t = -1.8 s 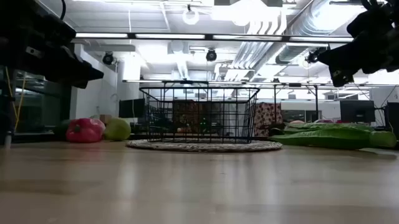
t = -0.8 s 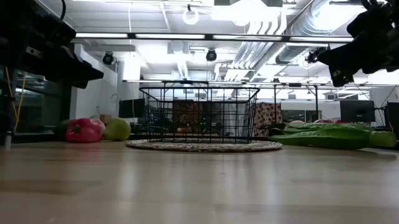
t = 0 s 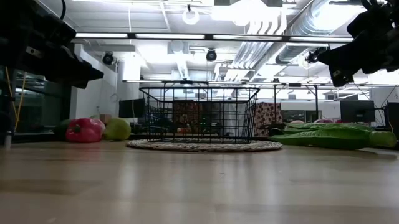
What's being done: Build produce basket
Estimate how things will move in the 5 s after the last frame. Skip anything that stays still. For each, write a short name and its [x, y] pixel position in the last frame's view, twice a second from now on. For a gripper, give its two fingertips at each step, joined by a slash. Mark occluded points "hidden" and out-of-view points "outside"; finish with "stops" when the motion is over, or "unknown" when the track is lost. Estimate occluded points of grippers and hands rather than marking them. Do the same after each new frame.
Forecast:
robot's left gripper: [103, 77]/[102, 77] [103, 77]/[102, 77] [103, 77]/[102, 77] [103, 77]/[102, 77] [103, 77]/[102, 77] [103, 77]/[102, 77] outside [122, 31]/[124, 23] [88, 74]/[104, 73] [78, 105]/[95, 111] [79, 123]/[97, 128]

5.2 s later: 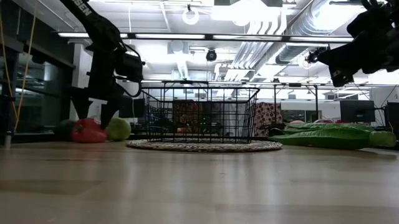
red bell pepper: [89, 131] [92, 131] [87, 130] [92, 119] [122, 44] [124, 13] [122, 8] [123, 3] stops
robot's left gripper: [84, 124]/[103, 129] [88, 126]/[104, 129] [83, 138]/[99, 141] [91, 126]/[102, 127] [134, 52]/[142, 41] [138, 15]/outside [138, 11]/outside [138, 8]/outside [138, 6]/outside [138, 5]/outside [142, 11]/outside
robot's right gripper: [317, 61]/[317, 61] [317, 61]/[317, 61] [317, 61]/[317, 61] [317, 61]/[317, 61] [317, 61]/[317, 61] [317, 61]/[317, 61] [314, 16]/[314, 16] outside outside outside/[253, 5] outside/[251, 14]

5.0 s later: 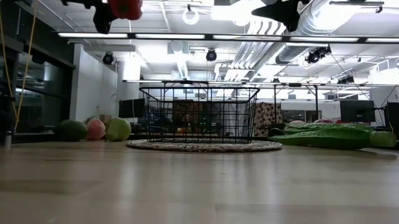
red bell pepper: [125, 4] [170, 47] [183, 95] [188, 114] [188, 119] [188, 124] [185, 128] stops
black wire basket: [199, 115] [199, 115] [199, 115] [199, 115] [199, 115] [198, 115] [192, 115] stops
robot's left gripper: [142, 11]/outside [177, 56]/[185, 50] [182, 100]/[192, 99] [183, 124]/[200, 120] [183, 125]/[200, 122] [181, 125]/[204, 121] [185, 102]/[208, 92] [181, 16]/outside [153, 0]/outside [147, 1]/outside outside
robot's right gripper: outside/[251, 14] outside/[251, 15] outside/[251, 15] outside/[251, 16] outside/[251, 16] outside/[251, 16] outside/[251, 16] outside/[251, 16] outside/[251, 16] [259, 20]/[270, 41] [330, 100]/[354, 101]

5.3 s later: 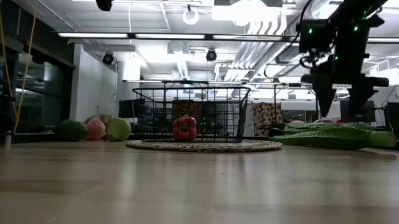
corn in green husk: [334, 136] [333, 136] [332, 136] [285, 96] [238, 57] [207, 42] [201, 64] [194, 85] [192, 98] [190, 108] [190, 114]
robot's right gripper: [326, 117]/[351, 117] [326, 138]/[348, 133] [323, 147]/[343, 142] [321, 129]/[327, 129] [248, 41]/[250, 44] [195, 60]/[196, 61] [196, 99]/[197, 99] [199, 102]/[202, 101] [199, 97]/[205, 97] [214, 67]/[216, 74] outside/[240, 5]

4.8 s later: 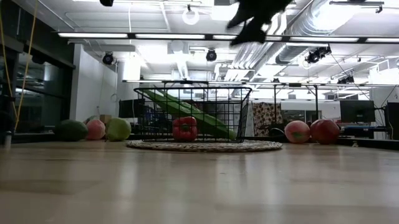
yellow lemon: hidden hidden hidden hidden hidden hidden [388, 39] [323, 25] [214, 1] [214, 6] [220, 82]
robot's right gripper: [230, 28]/[232, 44] outside outside outside outside outside outside [235, 5]/[234, 26] outside/[211, 1] outside/[211, 13] [216, 84]/[221, 86]

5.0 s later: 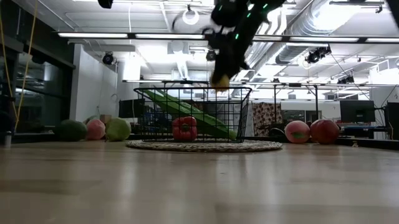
yellow lemon: [220, 82] [221, 108] [217, 118] [212, 131] stops
robot's left gripper: outside outside outside outside outside outside outside outside outside [84, 42]/outside outside
robot's right gripper: [216, 84]/[221, 86] [218, 108]/[223, 110] [219, 109]/[223, 111] [216, 90]/[220, 98] [224, 4]/[220, 31] outside outside/[243, 24] [248, 3]/[243, 25] stops

